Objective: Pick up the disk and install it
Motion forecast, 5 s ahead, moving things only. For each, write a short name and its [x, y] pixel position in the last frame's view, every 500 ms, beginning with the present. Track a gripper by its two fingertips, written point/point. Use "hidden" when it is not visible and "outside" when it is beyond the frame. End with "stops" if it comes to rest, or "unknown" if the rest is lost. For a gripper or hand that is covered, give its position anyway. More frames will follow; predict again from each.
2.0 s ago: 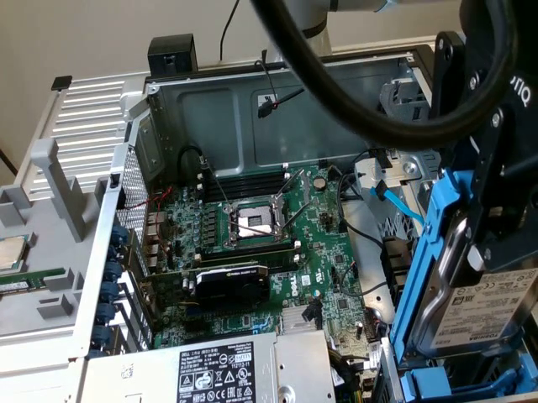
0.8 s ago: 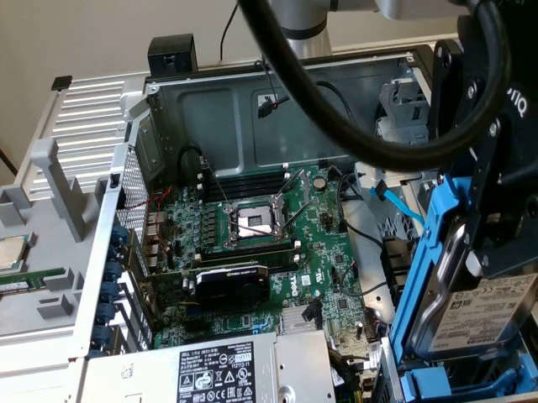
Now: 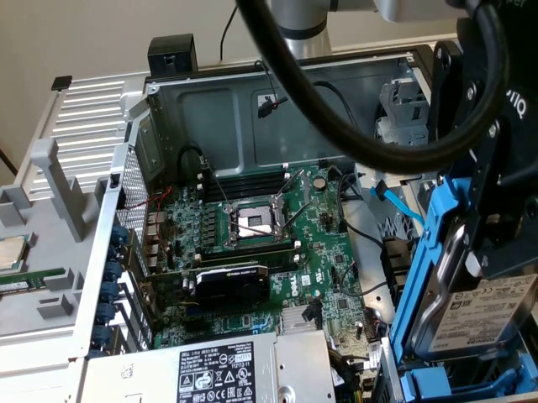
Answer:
hard disk in blue caddy: [468, 284] [458, 318] [447, 353] stops
black two-finger gripper: [446, 245]/[458, 280] [442, 241]/[460, 285] [439, 236]/[461, 290] [439, 236]/[461, 290] [439, 236]/[461, 290] [439, 232]/[460, 287] [438, 223]/[457, 278] [442, 212]/[462, 265] [449, 204]/[471, 254] [452, 197]/[474, 246] [455, 185]/[481, 243]

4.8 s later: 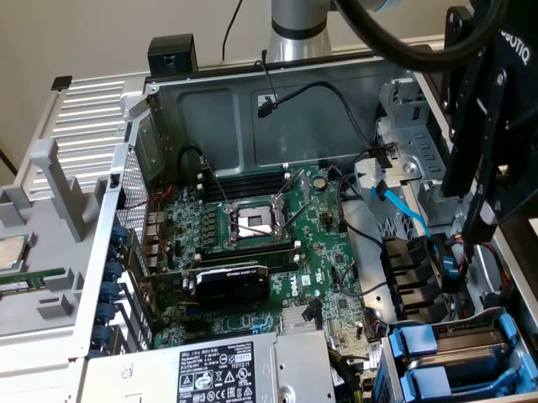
black two-finger gripper: [455, 193]/[476, 243] [455, 172]/[488, 244] [456, 167]/[490, 248] [459, 167]/[490, 252] [461, 173]/[488, 254] [465, 181]/[488, 254] [469, 183]/[490, 256] [473, 184]/[493, 256] [478, 185]/[498, 256] [483, 186]/[500, 258] [481, 192]/[495, 261]

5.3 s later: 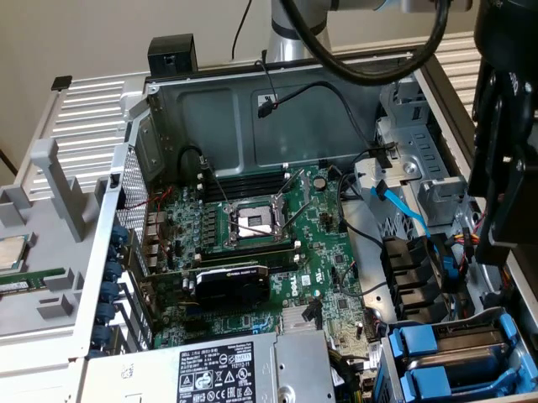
black two-finger gripper: [479, 196]/[491, 263] [477, 195]/[489, 258] [473, 195]/[485, 255] [469, 198]/[480, 255] [466, 207]/[477, 264] [464, 212]/[475, 270] [463, 216]/[474, 274] [463, 219]/[473, 278] [462, 223]/[473, 282] [461, 230]/[471, 281] [462, 242]/[470, 278]

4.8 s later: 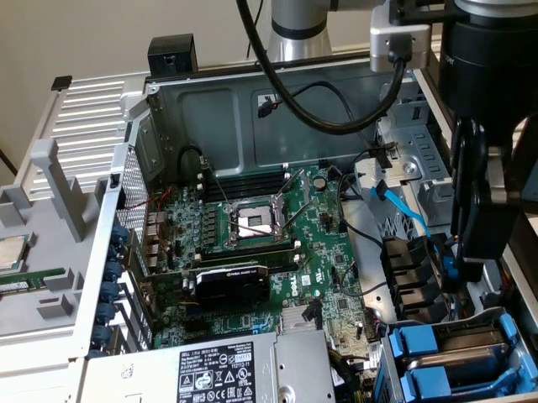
multicoloured power cable: [476, 252] [476, 252] [472, 253] [466, 255] [465, 257] [464, 258] [464, 259] [465, 260] stops
black two-finger gripper: [461, 235]/[471, 280] [463, 252]/[469, 275] [460, 258]/[464, 271] [453, 258]/[456, 269] [453, 258]/[456, 269] [452, 258]/[455, 269] [452, 259]/[455, 270] [453, 260]/[455, 271] [453, 260]/[456, 271] [455, 256]/[457, 267] [456, 253]/[459, 264]

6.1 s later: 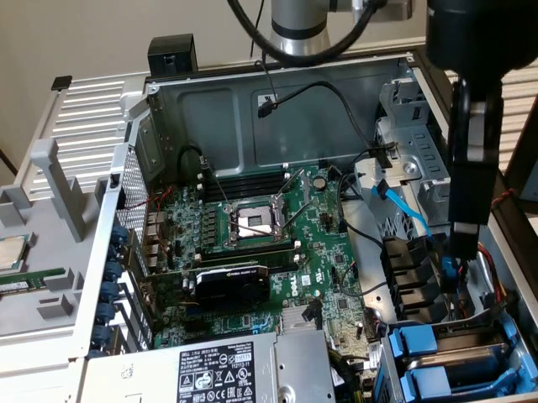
black two-finger gripper: [460, 246]/[462, 257] [470, 235]/[473, 246] [480, 223]/[484, 235] [491, 212]/[495, 225] [493, 210]/[498, 222] [493, 210]/[498, 222] [493, 211]/[498, 223] [496, 220]/[501, 232] [497, 225]/[502, 237] stops

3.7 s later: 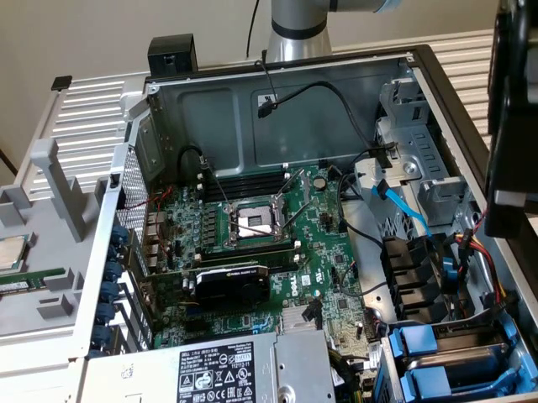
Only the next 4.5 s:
black two-finger gripper: [497, 223]/[502, 236] [497, 225]/[502, 238] [496, 226]/[501, 239] [495, 225]/[500, 238] [493, 203]/[506, 235] [484, 195]/[502, 234] [472, 195]/[493, 236] [469, 195]/[492, 235] stops

